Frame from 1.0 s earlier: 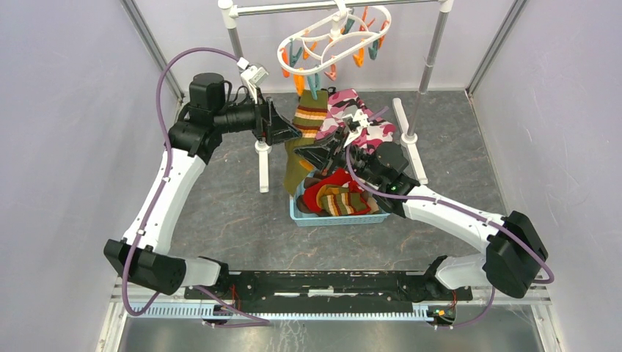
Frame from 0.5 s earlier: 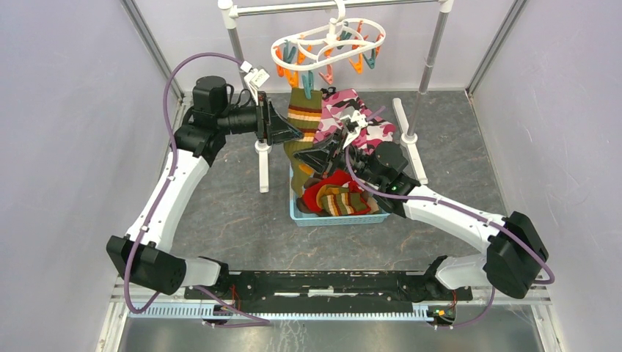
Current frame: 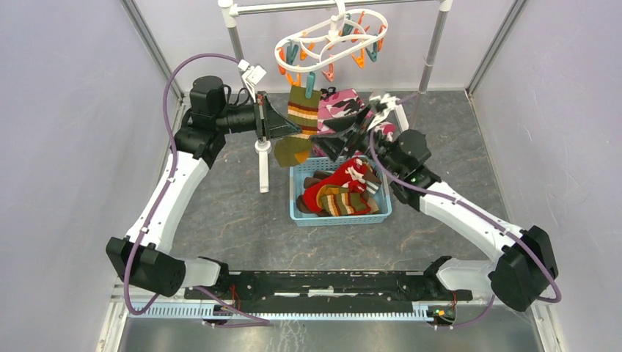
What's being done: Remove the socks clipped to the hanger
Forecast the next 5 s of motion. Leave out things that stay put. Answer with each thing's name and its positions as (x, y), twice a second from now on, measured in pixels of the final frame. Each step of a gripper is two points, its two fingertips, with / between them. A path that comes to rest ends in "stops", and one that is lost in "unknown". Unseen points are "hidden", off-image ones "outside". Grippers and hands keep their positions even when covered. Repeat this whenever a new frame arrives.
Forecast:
olive striped sock: (300, 126) (301, 134) (302, 137) (303, 132) (302, 147) (314, 172) (314, 183) stops
robot's left gripper: (301, 129)/(301, 129) (303, 128)/(303, 128) (302, 132)/(302, 132) (303, 133)/(303, 133) (303, 135)/(303, 135) (320, 154)/(320, 154) (318, 162)/(331, 170) (272, 159)/(290, 173) (226, 152)/(248, 158) (220, 174)/(242, 175) (220, 170)/(242, 171)
robot's right gripper: (310, 136)/(323, 122) (298, 102)/(307, 92) (304, 95)/(311, 90) (307, 80)/(310, 77) (308, 75)/(308, 75) (315, 122)/(328, 114) (341, 177)/(358, 169) (318, 176)/(326, 172) (315, 187)/(329, 182) (377, 152)/(406, 151) (429, 183)/(457, 194)

